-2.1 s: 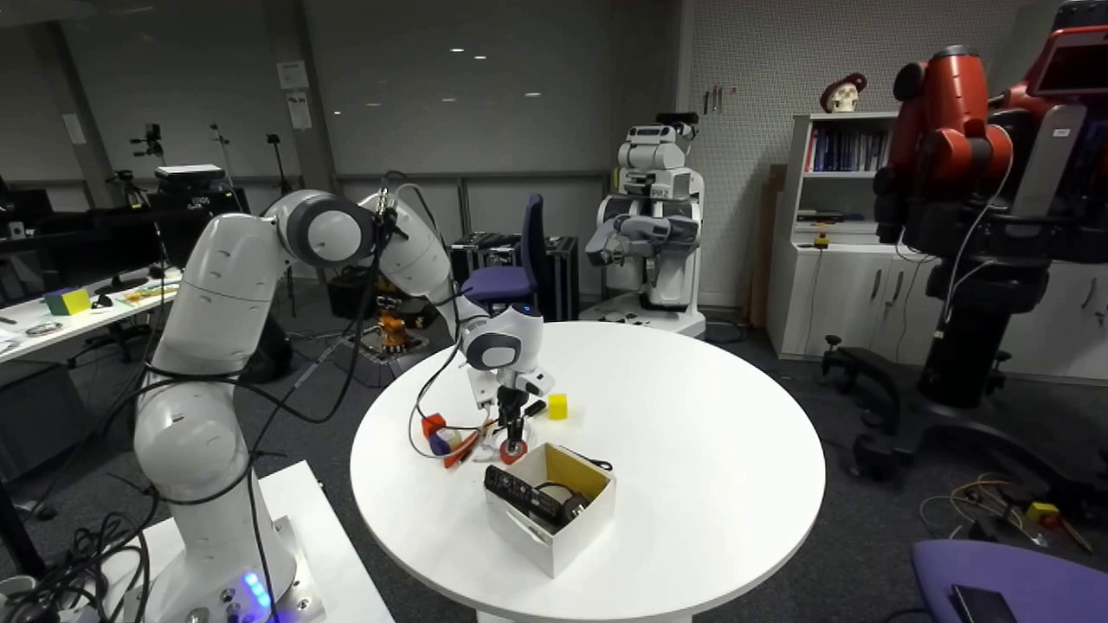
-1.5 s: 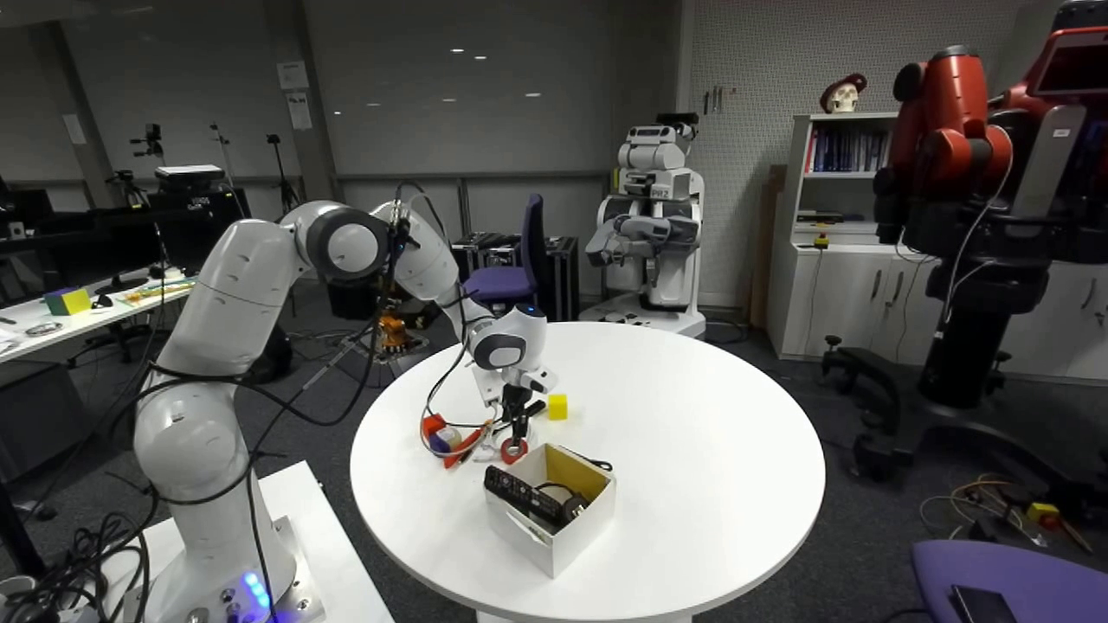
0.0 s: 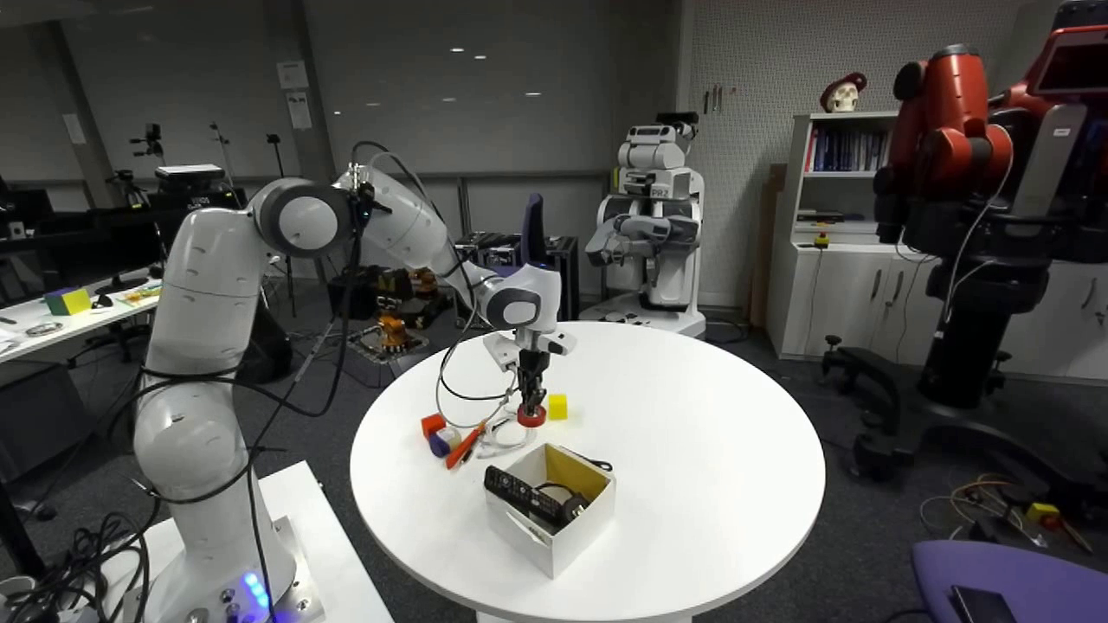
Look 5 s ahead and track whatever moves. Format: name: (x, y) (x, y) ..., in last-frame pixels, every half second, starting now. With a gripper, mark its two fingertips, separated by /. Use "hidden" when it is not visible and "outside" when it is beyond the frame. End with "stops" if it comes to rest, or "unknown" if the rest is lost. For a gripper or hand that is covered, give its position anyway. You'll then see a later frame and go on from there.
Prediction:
red tape roll: (532, 415) (542, 416) (545, 471) (545, 487) stops
gripper: (530, 418)/(527, 414) (542, 417)/(539, 413) (545, 467)/(541, 460) (551, 465)/(539, 447) (543, 406)/(527, 390) (526, 397)/(507, 383) (526, 430)/(507, 415) (529, 449)/(509, 434) (533, 454)/(513, 438) (534, 453)/(516, 438) (530, 449)/(521, 442)

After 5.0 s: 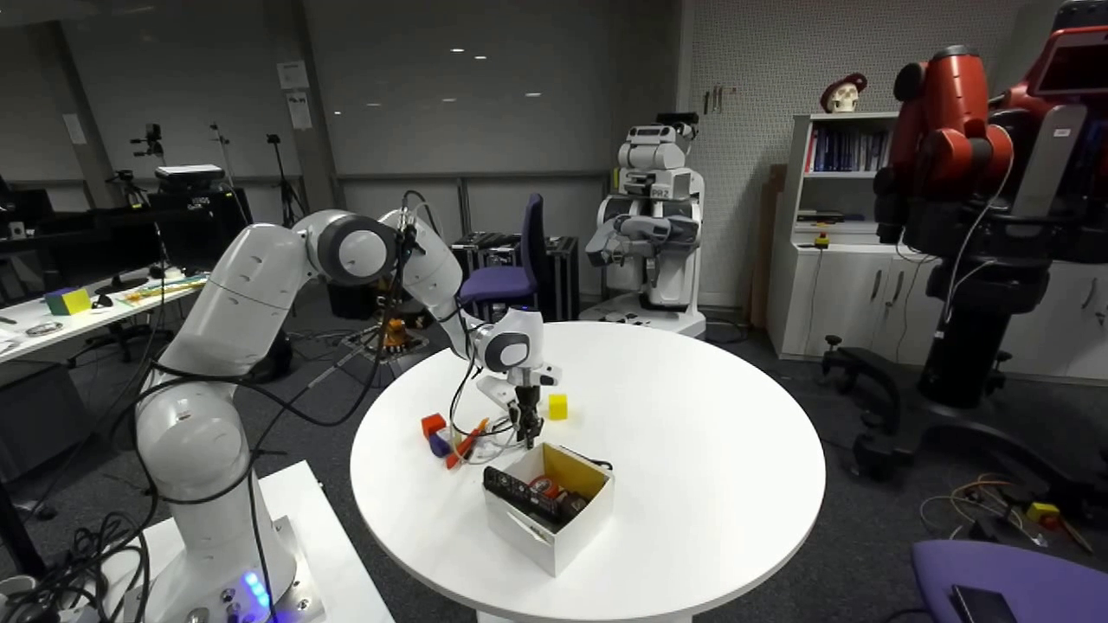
coiled white cable: (509, 434) (513, 417) (518, 400) (532, 432) (544, 462) (547, 476) (549, 489) stops
gripper: (530, 449)/(521, 442) (528, 445)/(526, 443) (532, 411)/(530, 409) (550, 420)/(548, 418) (552, 483)/(550, 480) (549, 507)/(546, 499) (551, 467)/(546, 450) (538, 386)/(536, 371) (516, 346)/(522, 334) stops

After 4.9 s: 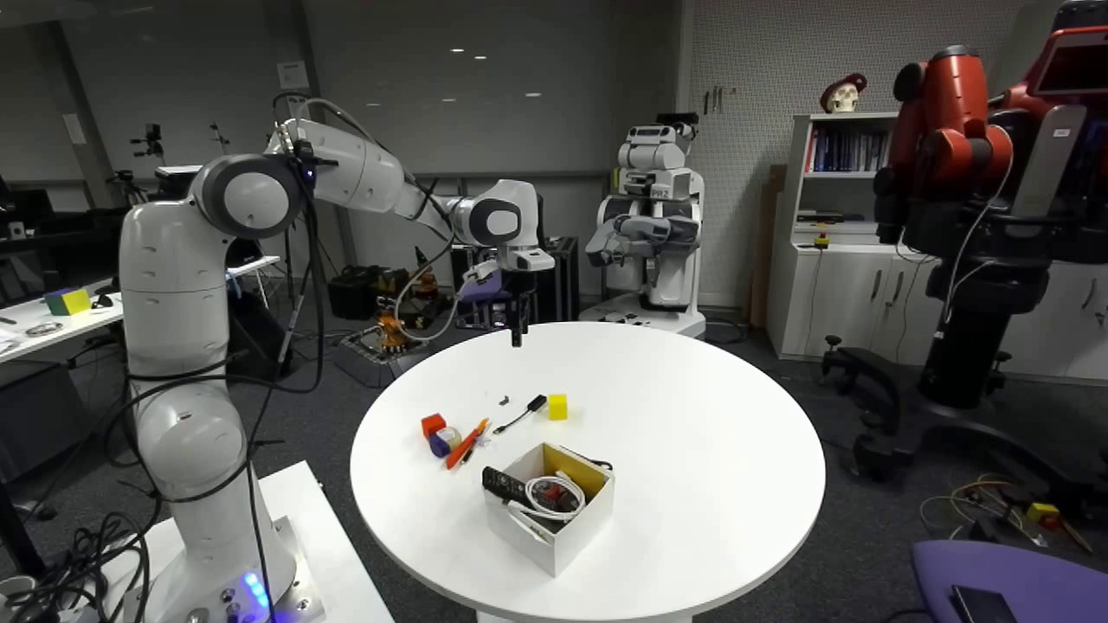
yellow cube: (557, 407) (557, 407) (557, 407) (557, 407) (557, 407) (557, 407) (557, 407) (557, 407) (557, 408) (558, 397) (565, 382)
gripper: (519, 347)/(525, 335) (527, 368)/(538, 353) (537, 389)/(547, 372) (538, 395)/(544, 377) (546, 395)/(550, 376) (556, 395)/(557, 377) (563, 402)/(562, 384) (561, 409)/(561, 391) (561, 420)/(561, 403) (562, 403)/(562, 394) (569, 377)/(570, 369)

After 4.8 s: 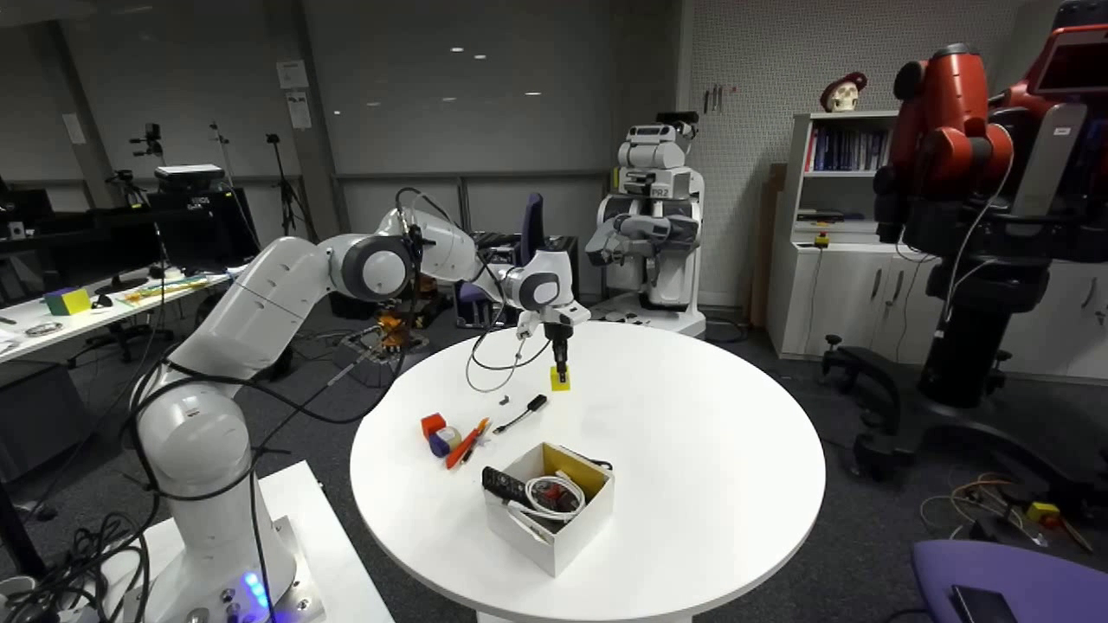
yellow cube: (559, 377) (574, 390) (562, 445) (552, 493) (556, 502) stops
gripper: (564, 383)/(564, 374) (578, 392)/(581, 385) (561, 449)/(570, 448) (550, 477)/(566, 477) (543, 429)/(563, 427) (524, 375)/(533, 367) (512, 372)/(508, 360) (516, 389)/(501, 377) (518, 397)/(502, 385) (520, 399)/(505, 386) (527, 404)/(509, 391)

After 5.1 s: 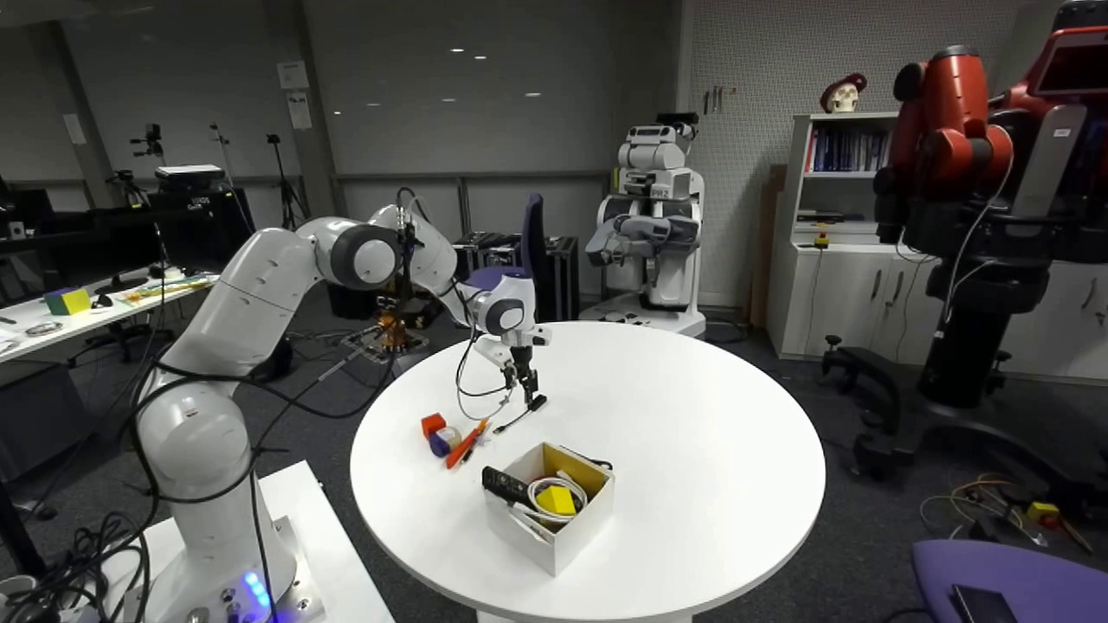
black adapter with short cable: (525, 412) (525, 412) (525, 412) (525, 412) (524, 411) (524, 404) (527, 391) (534, 385) (545, 414) (546, 445) (549, 468)
gripper: (528, 403)/(510, 390) (540, 396)/(521, 384) (548, 401)/(530, 389) (547, 405)/(531, 394) (540, 405)/(534, 401) (539, 404)/(533, 400) (542, 388)/(536, 384) (554, 378)/(550, 374) (569, 412)/(567, 407) (568, 455)/(568, 448) (563, 467)/(566, 457)

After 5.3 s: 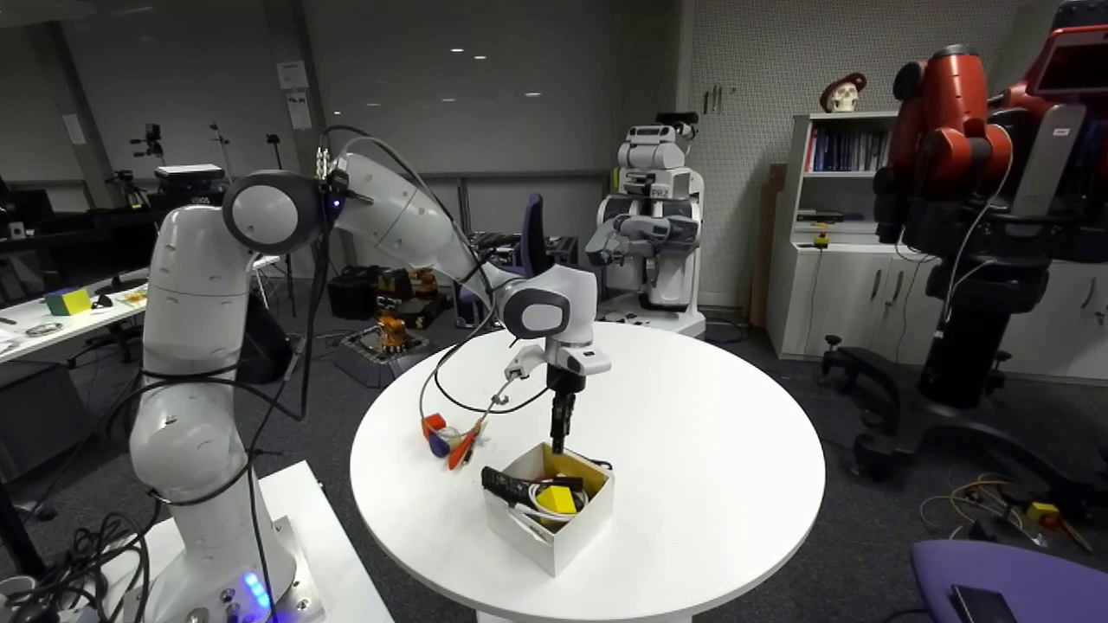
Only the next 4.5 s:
gripper: (560, 455)/(565, 437) (533, 397)/(533, 376) (506, 371)/(497, 350) (512, 391)/(497, 374) (517, 397)/(501, 382) (517, 403)/(500, 390) (512, 405)/(495, 393) (512, 404)/(494, 393) (514, 406)/(496, 395) (512, 405)/(501, 398)

